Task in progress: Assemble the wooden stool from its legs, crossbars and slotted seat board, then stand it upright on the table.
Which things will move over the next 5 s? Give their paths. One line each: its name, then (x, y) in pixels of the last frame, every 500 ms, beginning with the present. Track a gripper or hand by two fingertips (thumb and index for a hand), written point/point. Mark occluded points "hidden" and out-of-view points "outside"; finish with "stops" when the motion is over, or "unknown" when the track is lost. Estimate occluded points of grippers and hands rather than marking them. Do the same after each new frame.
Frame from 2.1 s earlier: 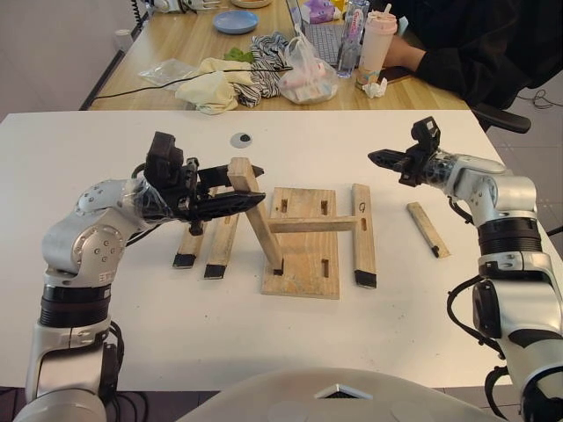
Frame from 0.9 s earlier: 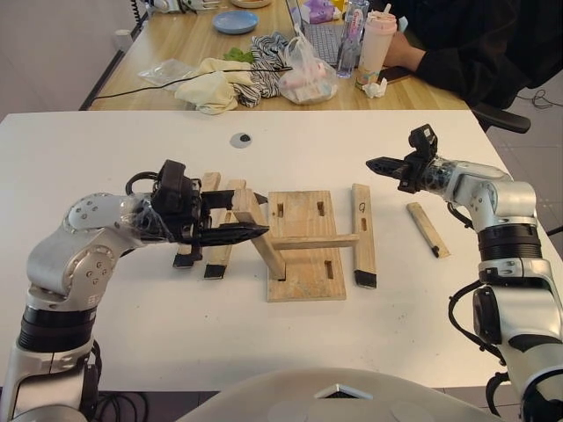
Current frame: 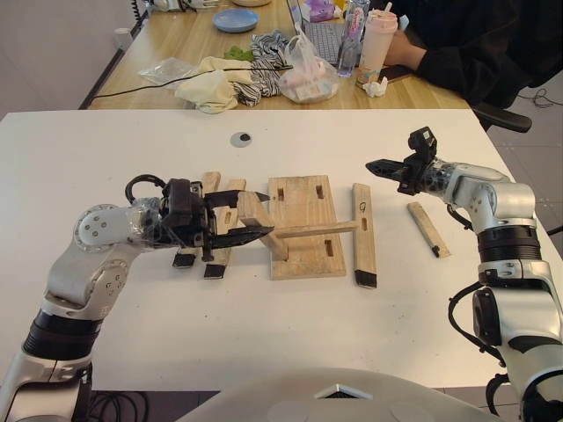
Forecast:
slotted wooden seat board: (304, 226) (301, 214) stops
wooden stool leg: (265, 225) (259, 210) stops
wooden crossbar: (315, 229) (309, 215) stops
wooden stool leg: (198, 220) (198, 220) (196, 220) (194, 218) (207, 189) (261, 82) (298, 77) (334, 103) (371, 134) (371, 170) (368, 181)
left gripper: (274, 228)/(270, 198) (247, 249)/(242, 220) (217, 244)/(207, 228) (194, 239)/(179, 232) (203, 213)/(186, 201) (244, 131)/(226, 105) (255, 142)/(242, 117) (244, 125)/(234, 106) (222, 74)/(213, 63) (222, 72)/(213, 63) (228, 81)/(219, 71)
right gripper: (366, 165)/(369, 163) (358, 171)/(362, 168) (402, 148)/(406, 145) (436, 123)/(441, 121) (418, 87)/(425, 86) (353, 41)/(366, 41) (358, 12)/(376, 11) (384, 30)/(399, 26) (410, 77)/(420, 70) (399, 126)/(401, 116) (391, 145)/(391, 131)
human hand: (384, 39)/(373, 53) (384, 39)/(373, 53) (384, 40)/(373, 53) (384, 40)/(373, 54) (384, 40)/(373, 54) (384, 40)/(373, 54) outside outside (392, 25)/(378, 42) (387, 35)/(375, 49) (385, 36)/(373, 51)

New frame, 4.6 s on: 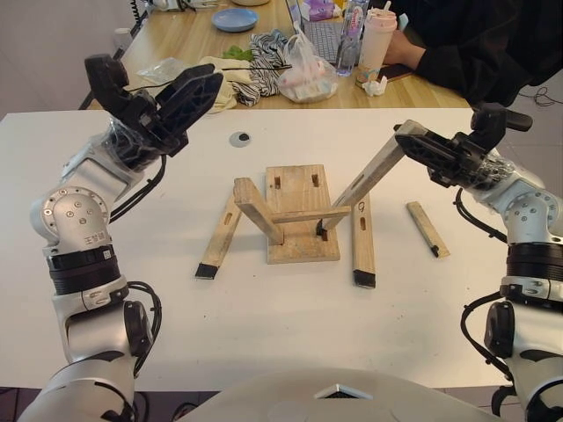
slotted wooden seat board: (301, 214) (301, 214) (301, 214) (299, 213) (296, 212) (289, 211) (279, 211) (270, 210) (266, 210) stops
wooden stool leg: (259, 210) (259, 210) (259, 211) (255, 211) (249, 210) (241, 209) (231, 209) (222, 209) (215, 209) (210, 209) (208, 206)
wooden crossbar: (309, 215) (309, 215) (308, 216) (306, 217) (300, 215) (291, 213) (280, 210) (270, 208) (265, 208) (262, 209) (259, 207)
wooden stool leg: (369, 178) (368, 182) (366, 185) (363, 187) (357, 187) (346, 189) (333, 191) (321, 193) (316, 193) (312, 194) (307, 191)
left gripper: (223, 75)/(214, 65) (229, 82)/(220, 72) (255, 99)/(241, 84) (286, 137)/(271, 121) (314, 203)/(307, 192) (321, 225)/(318, 215) (314, 217)/(314, 207) (309, 207)/(311, 197) (312, 191)/(314, 176) (229, 67)/(223, 55) (223, 98)/(210, 94)
right gripper: (395, 135)/(396, 126) (390, 147)/(390, 132) (384, 158)/(384, 138) (377, 165)/(377, 143) (368, 168)/(368, 146) (356, 174)/(355, 151) (341, 181)/(340, 157) (329, 187)/(327, 162) (322, 188)/(320, 161) (317, 190)/(314, 163) (309, 186)/(307, 161)
human hand: (385, 37)/(374, 51) (385, 36)/(373, 51) (383, 38)/(372, 52) (382, 39)/(372, 53) (381, 40)/(370, 54) (378, 42)/(368, 56) (376, 44)/(365, 57) (374, 44)/(364, 58) (377, 38)/(366, 54) (379, 32)/(368, 50) (377, 37)/(366, 53)

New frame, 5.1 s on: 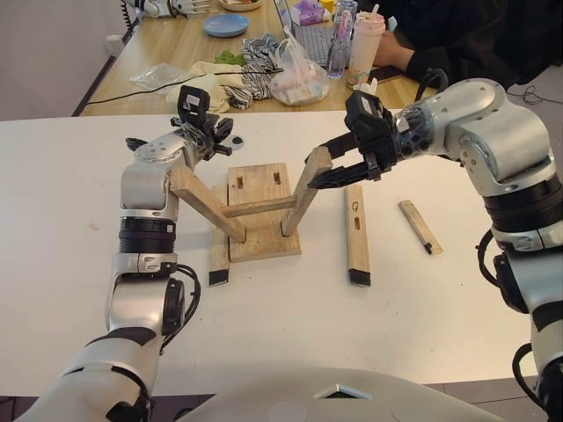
slotted wooden seat board: (262, 211) (271, 219) (272, 219) (273, 220) (285, 222) (295, 223) (297, 224) (300, 226) (313, 236) (315, 235) (317, 233)
wooden stool leg: (208, 205) (211, 208) (212, 208) (214, 208) (226, 179) (237, 156) (240, 156) (262, 154) (364, 153) (367, 150) (367, 149)
wooden crossbar: (259, 207) (263, 219) (264, 219) (266, 220) (255, 202) (247, 187) (248, 184) (261, 178) (324, 160) stops
wooden stool leg: (306, 191) (312, 210) (314, 211) (315, 212) (279, 217) (251, 220) (249, 216) (253, 203) (285, 146) stops
wooden stool leg marked 9: (357, 234) (362, 235) (362, 235) (362, 235) (371, 237) (378, 239) (378, 239) (379, 240) (385, 244) stops
left gripper: (232, 120)/(218, 117) (243, 130)/(228, 126) (200, 152)/(188, 150) (157, 174)/(148, 174) (195, 165)/(187, 164) (229, 178)/(222, 175) (250, 257)/(244, 253) (275, 255)/(269, 251) (281, 204)/(275, 202) (277, 236)/(272, 234) (257, 212)/(250, 211)
right gripper: (308, 185)/(305, 160) (292, 230)/(289, 200) (305, 189)/(307, 172) (318, 147)/(325, 144) (298, 184)/(303, 181) (295, 216)/(298, 212) (341, 226)/(345, 222) (318, 235)/(322, 231) (286, 256)/(287, 250) (371, 186)/(376, 178) (422, 241)/(434, 231)
human hand: (376, 38)/(366, 54) (384, 37)/(373, 52) (386, 38)/(374, 53) (387, 40)/(376, 54) (385, 39)/(374, 53) (384, 39)/(373, 53) (384, 42)/(373, 56) (384, 43)/(372, 57) (384, 40)/(373, 54) (390, 25)/(380, 33) (376, 11)/(367, 7)
five-fingered robot hand: (201, 0)/(211, 4) (208, 0)/(218, 1) (210, 0)/(221, 1) (212, 0)/(223, 2) (209, 0)/(220, 2) (207, 0)/(218, 2) (210, 0)/(222, 4) (210, 0)/(222, 3) (208, 0)/(219, 2) stops

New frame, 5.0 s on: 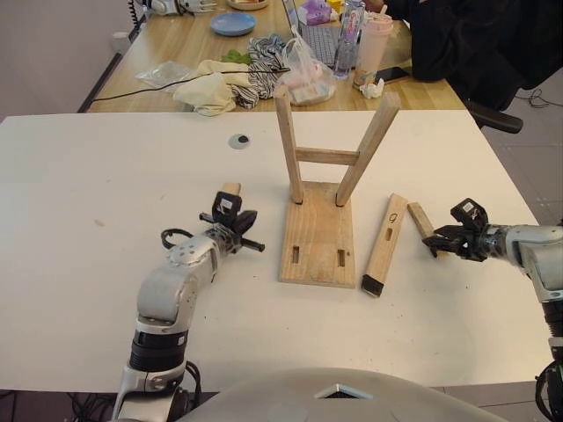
wooden stool leg: (217, 231) (217, 231) (217, 231) (217, 231) (217, 231) (217, 231) (217, 231) (225, 210) (228, 206) (227, 207) (226, 188)
wooden crossbar with black mark: (429, 229) (435, 227) (457, 185) (347, 89) (303, 83) (264, 116) (206, 185) (213, 183) (219, 179) (222, 181) (216, 159)
left gripper: (257, 212)/(250, 211) (252, 155)/(245, 156) (274, 128)/(265, 129) (325, 49)/(300, 54) (321, 34)/(299, 38) (276, 74)/(260, 75) (208, 158)/(196, 161) (215, 159)/(205, 161) (229, 170)/(214, 170) (228, 204)/(212, 200) (222, 215)/(205, 210)
right gripper: (422, 241)/(434, 231) (436, 237)/(452, 228) (458, 201)/(473, 195) (356, 126)/(374, 107) (313, 130)/(331, 109) (327, 129)/(344, 113) (393, 112)/(402, 109) (394, 111)/(400, 110) (397, 109)/(403, 107) (409, 100)/(416, 98) (428, 79)/(435, 78)
human hand: (376, 11)/(367, 7) (376, 9)/(368, 7) outside (390, 26)/(380, 38) outside outside (384, 40)/(376, 47) (384, 43)/(375, 51) (381, 47)/(373, 55) (382, 44)/(373, 52) (383, 40)/(374, 48)

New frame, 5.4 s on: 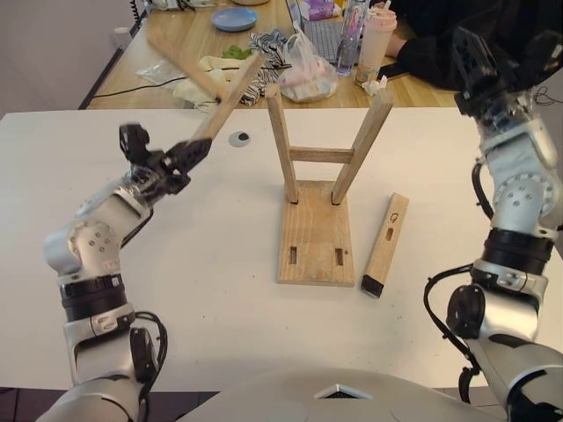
slotted wooden seat board: (317, 233) (317, 233) (317, 233) (317, 233) (317, 233) (317, 233) (317, 233) (317, 233) (317, 233) (306, 234) (299, 231)
wooden stool leg: (362, 147) (362, 147) (362, 147) (362, 147) (362, 147) (362, 147) (362, 147) (362, 147) (362, 147) (350, 148) (335, 145)
wooden crossbar: (321, 156) (321, 156) (321, 156) (321, 156) (321, 156) (321, 156) (321, 156) (321, 156) (321, 156) (309, 158) (296, 156)
wooden stool leg: (282, 144) (282, 144) (282, 144) (282, 144) (282, 144) (282, 144) (282, 144) (282, 144) (282, 144) (271, 148) (259, 147)
wooden stool leg: (221, 112) (254, 2) (332, 35) (397, 74) (402, 162) (385, 196) (378, 197) (380, 200) (382, 209) (378, 222) (377, 216)
wooden crossbar with black mark: (186, 67) hidden (321, 0) (336, 40) (341, 154) (332, 196) (327, 197) (328, 202) (325, 214) (318, 229) (321, 225)
left gripper: (211, 139)/(194, 141) (239, 19)/(215, 21) (281, 88)/(261, 82) (290, 173)/(275, 157) (272, 231)/(260, 212) (268, 233)/(255, 216) (268, 231)/(255, 215) (265, 233)/(252, 217) (265, 237)/(251, 222) (262, 242)/(248, 227) (281, 256)/(264, 244)
right gripper: (456, 29)/(466, 30) (421, 0)/(440, 0) (425, 0)/(446, 0) (445, 0)/(464, 0) (412, 107)/(417, 99) (381, 159)/(384, 145) (373, 159)/(376, 146) (374, 167)/(376, 152) (371, 193)/(372, 171) (368, 223)/(366, 196) (376, 222)/(370, 196)
human hand: (384, 38)/(376, 46) (384, 38)/(376, 46) (383, 39)/(374, 47) (383, 40)/(374, 47) (383, 40)/(374, 47) (383, 40)/(374, 48) (383, 40)/(374, 48) (383, 40)/(374, 48) (383, 42)/(374, 50) (379, 46)/(370, 54) (376, 48)/(368, 56)

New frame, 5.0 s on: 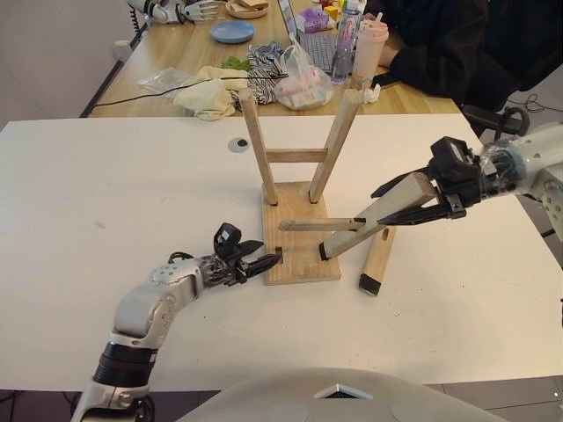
slotted wooden seat board: (299, 231) (301, 230) (293, 222) (292, 222) (289, 220) (286, 218) (281, 215) stops
wooden stool leg: (335, 145) (333, 143) (325, 139) (323, 138) (323, 136) (322, 135) (319, 133) stops
wooden crossbar: (296, 156) (295, 155) (288, 149) (286, 148) (286, 146) (285, 143) (282, 140) stops
wooden stool leg: (259, 147) (258, 147) (252, 141) (251, 140) (250, 137) (248, 134) (246, 129) stops
wooden stool leg: (377, 216) (370, 207) (352, 207) (346, 203) (341, 209) (334, 212) (326, 208) stops
wooden stool leg marked 9: (383, 244) (383, 244) (381, 244) (381, 244) (383, 244) (384, 244) (385, 244) (386, 246) (384, 229) (387, 224) (377, 48)
wooden crossbar with black mark: (321, 225) (316, 217) (298, 218) (294, 215) (288, 218) (281, 220) (274, 215) stops
left gripper: (281, 256)/(264, 244) (286, 244)/(267, 234) (278, 232)/(258, 225) (277, 226)/(255, 222) (272, 225)/(251, 219) (267, 225)/(245, 217) (225, 194)/(203, 196) (196, 179)/(174, 184) (191, 158)/(168, 164) (187, 101)/(160, 104) (200, 18)/(162, 18)
right gripper: (376, 222)/(370, 196) (369, 209)/(362, 187) (347, 215)/(342, 189) (338, 209)/(336, 185) (331, 225)/(327, 199) (340, 225)/(337, 197) (361, 220)/(381, 204) (367, 248)/(396, 239) (378, 241)/(396, 226) (389, 239)/(404, 223) (368, 48)/(391, 45)

